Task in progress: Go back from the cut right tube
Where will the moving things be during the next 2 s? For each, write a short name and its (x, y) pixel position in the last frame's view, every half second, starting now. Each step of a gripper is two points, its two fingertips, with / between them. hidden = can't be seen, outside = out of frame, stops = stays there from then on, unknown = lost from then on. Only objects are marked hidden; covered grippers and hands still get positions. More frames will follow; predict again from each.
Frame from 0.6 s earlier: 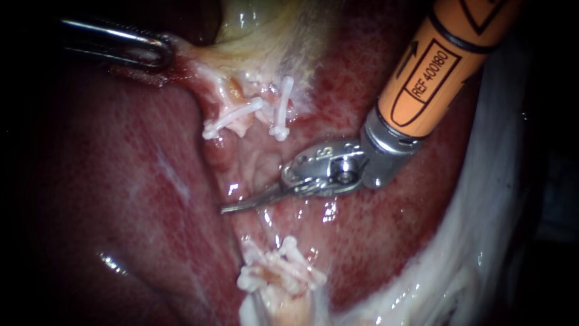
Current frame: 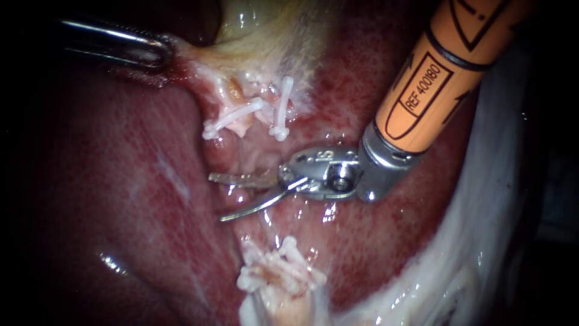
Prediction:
gallbladder with clipped tube stumps: (257, 53) (258, 53) (259, 53) (269, 57) (275, 60)
left gripper: (173, 51)/(167, 63) (174, 52)/(169, 65) (175, 53)/(170, 66) (202, 76)/(196, 89) (218, 90)/(212, 103)
right gripper: (209, 177)/(219, 219) (277, 171)/(286, 220) (345, 165)/(353, 220) (350, 164)/(359, 219) (354, 163)/(363, 219)

